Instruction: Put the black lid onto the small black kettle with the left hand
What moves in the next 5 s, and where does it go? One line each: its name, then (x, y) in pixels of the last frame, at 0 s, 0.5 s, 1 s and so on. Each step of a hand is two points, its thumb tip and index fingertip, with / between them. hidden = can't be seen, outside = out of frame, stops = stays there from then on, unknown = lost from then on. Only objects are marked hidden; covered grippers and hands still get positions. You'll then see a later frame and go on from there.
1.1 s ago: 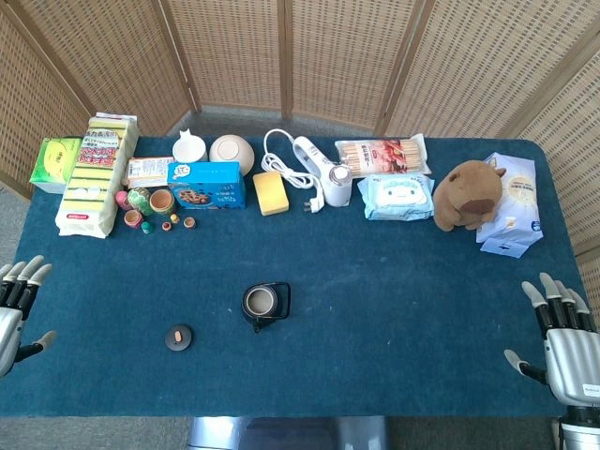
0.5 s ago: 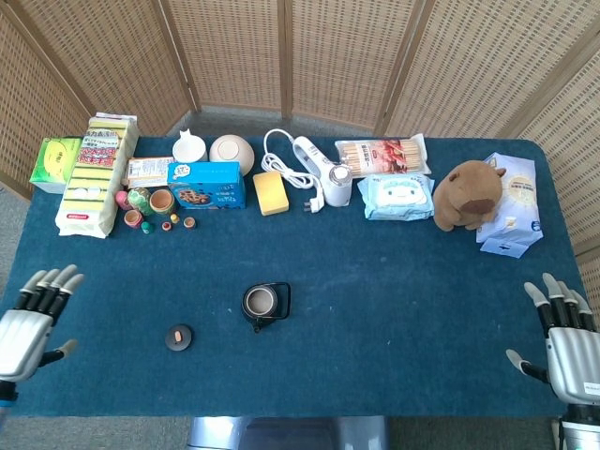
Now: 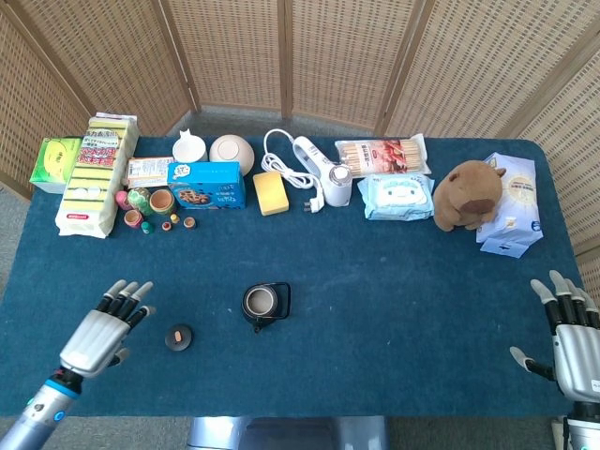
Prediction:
black lid with copper knob: (178, 337) (178, 337) (178, 337) (178, 337) (178, 337) (178, 337) (180, 333) (196, 320) (222, 303) (245, 298) (257, 299)
left robot hand: (127, 351)/(154, 310) (152, 352)/(178, 315) (161, 350)/(187, 314) (168, 348)/(192, 315) (173, 344)/(193, 318) (174, 342)/(188, 324) (177, 336)/(189, 319) (192, 324)/(205, 305) (215, 309)/(230, 288) (239, 303)/(255, 284) (250, 303)/(266, 284)

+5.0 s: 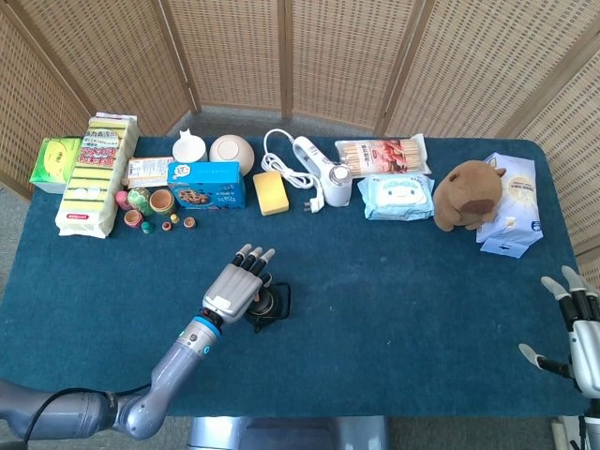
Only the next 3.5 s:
left robot hand: (250, 303)/(267, 284) (253, 306)/(270, 287) (250, 307)/(271, 280) (244, 306)/(274, 268) (242, 303)/(277, 258) (249, 300)/(283, 256) (248, 300)/(280, 256) (244, 299)/(276, 255)

